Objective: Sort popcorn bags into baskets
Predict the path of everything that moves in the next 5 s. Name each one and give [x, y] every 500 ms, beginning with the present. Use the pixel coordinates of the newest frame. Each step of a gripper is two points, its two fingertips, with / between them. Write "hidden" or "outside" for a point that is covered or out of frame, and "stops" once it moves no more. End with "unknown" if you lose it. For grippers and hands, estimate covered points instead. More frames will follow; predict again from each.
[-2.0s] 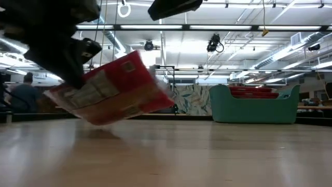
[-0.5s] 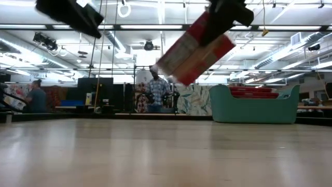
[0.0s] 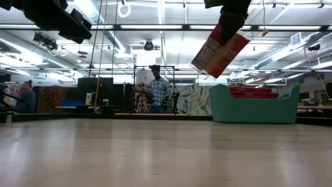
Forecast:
red popcorn bag: [220, 51] [228, 55] [226, 62] [234, 68] [254, 77] [245, 80] [235, 82] [240, 83] [254, 84] [257, 86] [257, 86]
robot's left gripper: [90, 37]/[81, 31] [100, 37]/[93, 32] [98, 36]/[91, 31] [95, 44]/[88, 38] [95, 44]/[88, 38] [95, 44]/[88, 38] [94, 43]/[87, 37] [94, 43]/[86, 37] [94, 42]/[87, 36] [93, 32]/[85, 25] [75, 20]/[66, 11]
robot's right gripper: [221, 45]/[222, 45] [227, 48]/[228, 48] [225, 55]/[225, 55] [232, 61]/[232, 61] [253, 78]/[253, 77] [233, 84]/[235, 82] [219, 85]/[222, 83] [220, 85]/[226, 83] [229, 86]/[237, 82] [216, 85]/[223, 83] [204, 73]/[211, 74]

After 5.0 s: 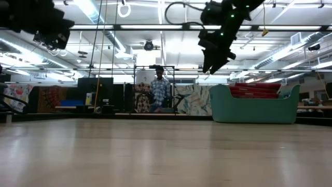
robot's left gripper: [74, 22]/[65, 14] [76, 28]/[70, 21] [78, 32]/[72, 25] [78, 34]/[74, 30] [71, 18]/[70, 17] [75, 26]/[74, 26] stops
robot's right gripper: [203, 72]/[210, 74] [212, 60]/[218, 66] [220, 58]/[224, 67] [229, 58]/[232, 70] [236, 56]/[236, 69] [235, 59]/[236, 70] stops

